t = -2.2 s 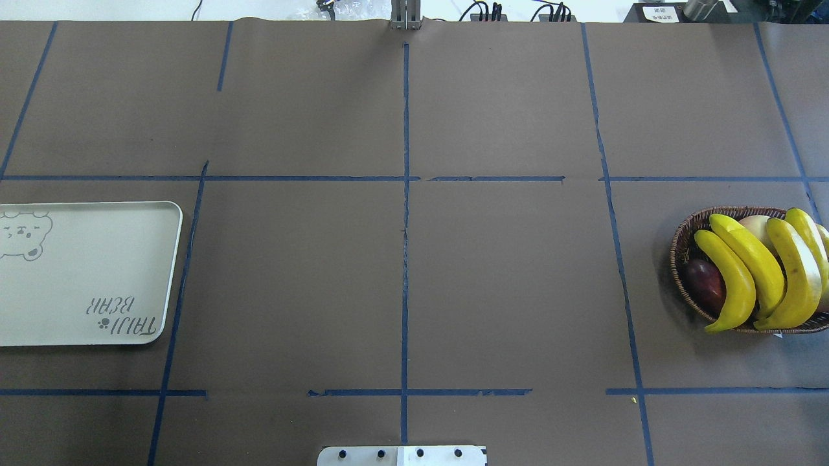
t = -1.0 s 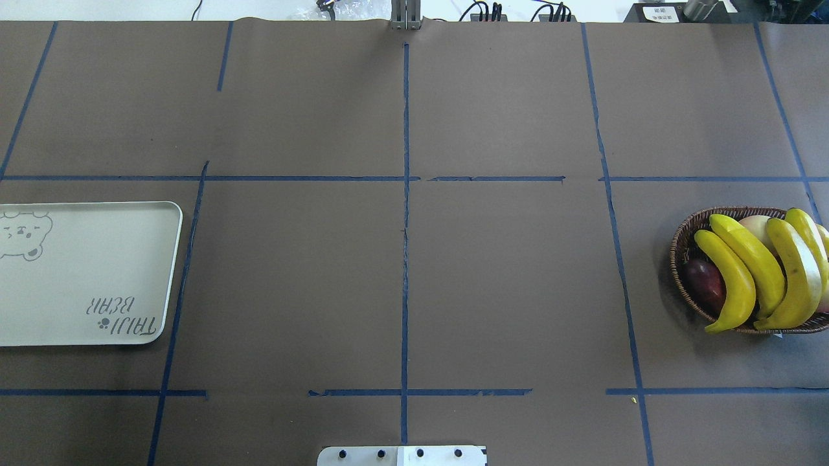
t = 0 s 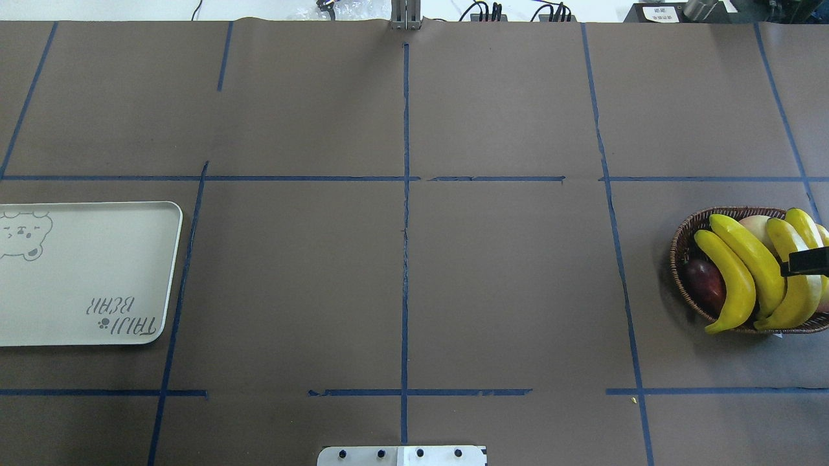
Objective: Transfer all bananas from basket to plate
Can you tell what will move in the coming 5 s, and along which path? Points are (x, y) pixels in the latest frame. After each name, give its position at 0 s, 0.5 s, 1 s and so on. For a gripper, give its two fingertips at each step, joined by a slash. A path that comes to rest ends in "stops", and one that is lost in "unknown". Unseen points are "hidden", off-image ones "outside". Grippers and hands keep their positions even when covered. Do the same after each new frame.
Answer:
yellow banana: (797, 274) (795, 274) (793, 273) (791, 270) (787, 257) (756, 220) (670, 177) (537, 164) (445, 173) (415, 186) (390, 199)
robot's left gripper: outside outside outside outside outside outside outside (7, 132)/(52, 139) (163, 128)/(205, 128) (248, 120)/(293, 99) (325, 156)/(370, 132)
robot's right gripper: (783, 269)/outside (780, 282)/outside (779, 288)/(812, 291) (779, 286)/(802, 288) (784, 271)/(806, 274) (748, 228)/(768, 231) (638, 179)/(657, 184) (496, 173)/(515, 179) (420, 190)/(439, 197) (387, 209)/(405, 215) (361, 218)/(380, 224)

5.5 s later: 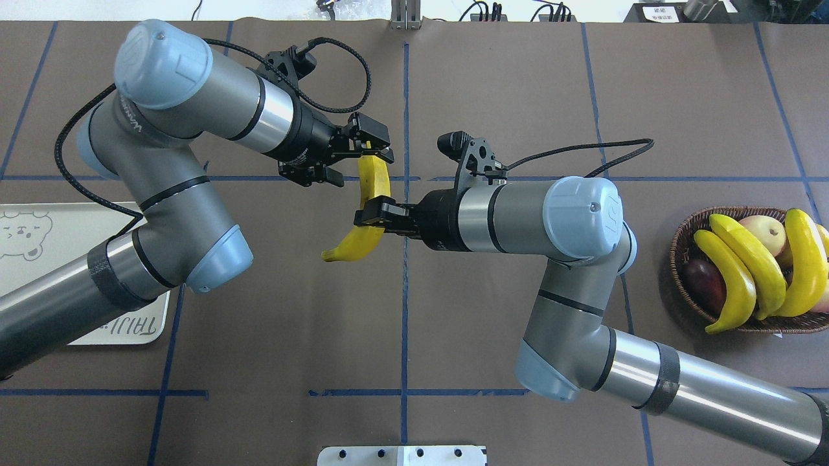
yellow banana: (367, 211) (367, 213) (367, 214) (367, 214) (367, 215) (326, 204) (189, 208) (71, 222) (5, 244) stops
robot's left gripper: (344, 181)/(390, 159) (357, 181)/(390, 165) (365, 183)/(393, 170) (372, 182)/(389, 174) (370, 182)/(387, 173) (323, 164)/(339, 154) (197, 152)/(211, 141) (70, 195)/(87, 189) (2, 224)/(20, 221) outside/(18, 224) outside/(24, 207)
robot's right gripper: (357, 218)/(376, 225) (356, 220)/(375, 227) (356, 221)/(375, 227) (356, 221)/(375, 227) (351, 210)/(393, 225) (377, 189)/(423, 207) (441, 164)/(488, 184) (527, 160)/(579, 167) (612, 148)/(666, 145) (626, 147)/(680, 142) (649, 151)/(703, 144)

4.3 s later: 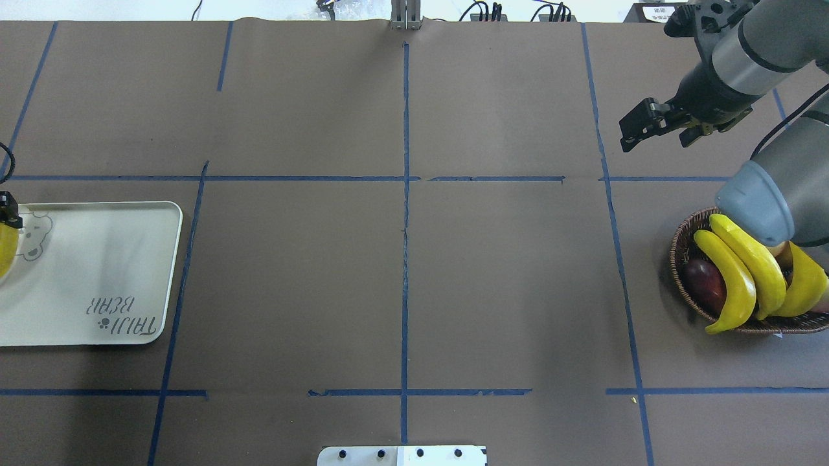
yellow banana: (803, 264) (803, 264) (803, 264) (803, 264) (803, 264) (803, 264) (805, 264) (806, 264) (809, 265) (816, 270) (823, 274)
robot's left gripper: outside/(17, 224) outside/(29, 218) outside/(22, 189) outside/(28, 182) stops
robot's right gripper: (624, 147)/(678, 142) (634, 148)/(688, 143) (700, 179)/(754, 168) (786, 241)/outside (818, 254)/outside (814, 253)/outside (791, 262)/outside (796, 271)/outside (801, 272)/(825, 275) (804, 271)/(828, 273) (826, 285)/outside

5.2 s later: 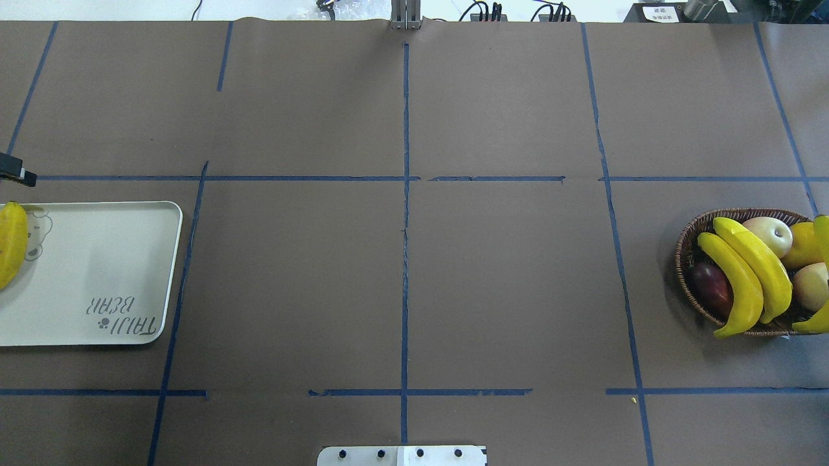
yellow banana: (825, 276) (755, 231) (684, 187) (606, 162) (516, 166) (433, 171) (403, 184) (395, 191) (394, 193) stops
robot's left gripper: outside/(32, 182) outside/(34, 180) (23, 158)/(66, 151) (141, 140)/(183, 126) (229, 138)/(271, 112) (300, 136)/(341, 97) (348, 148)/(390, 108) (367, 168)/(409, 130) (380, 180)/(419, 147) (385, 179)/(420, 150) (389, 177)/(418, 153)
robot's right gripper: outside outside (752, 180)/(776, 178) (573, 160)/(594, 160) (480, 163)/(502, 166) (416, 183)/(439, 186) (391, 197)/(415, 200) (388, 199)/(412, 202) (386, 200)/(411, 203) stops

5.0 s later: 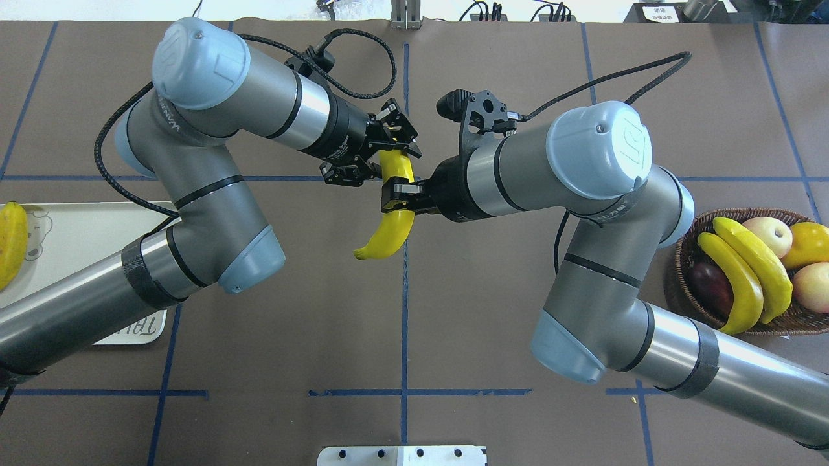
yellow banana: (392, 197) (397, 199) (402, 202) (360, 189) (265, 175) (154, 190) (81, 235) (38, 260) (24, 263) (29, 256) (29, 256)
robot's left gripper: (391, 176)/(417, 154) (394, 173)/(414, 157) (391, 170)/(410, 154) (360, 161)/(378, 146) (265, 142)/(281, 127) (154, 158)/(171, 145) (76, 211)/(95, 202) (41, 236)/(61, 229) (24, 241)/(45, 236) outside/(34, 220) outside/(21, 193)
robot's right gripper: (384, 206)/(408, 208) (383, 205)/(409, 209) (371, 197)/(424, 206) (376, 188)/(428, 199) (405, 171)/(458, 184) (479, 157)/(533, 163) (571, 134)/(626, 130) (611, 130)/(665, 122) (613, 130)/(667, 122) (612, 130)/(666, 121) (638, 146)/(692, 137)

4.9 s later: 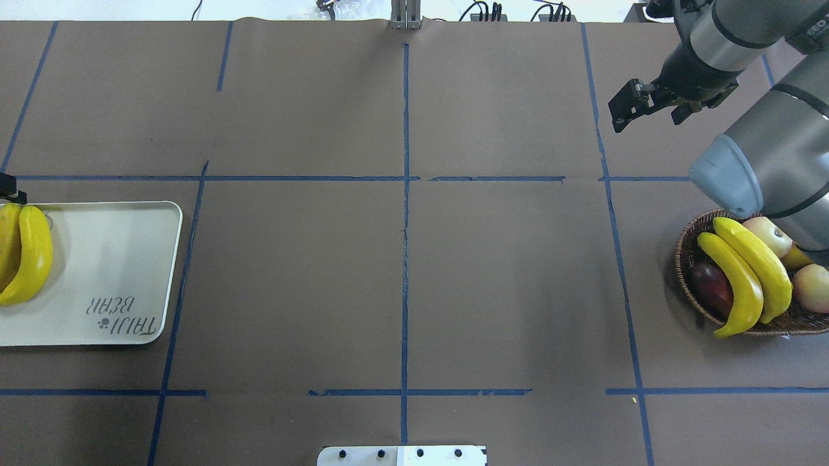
robot's left gripper: outside/(21, 197) outside/(31, 180) outside/(37, 174) stops
robot's right gripper: (627, 136)/(680, 128) (704, 202)/(757, 192) (757, 251)/(808, 243) (748, 274)/(798, 265) (749, 285)/(794, 272) (757, 290)/(796, 274) (764, 294)/(798, 278) (772, 299)/(805, 282) (772, 300)/(805, 283) (766, 296)/(797, 280) (765, 296)/(794, 281)

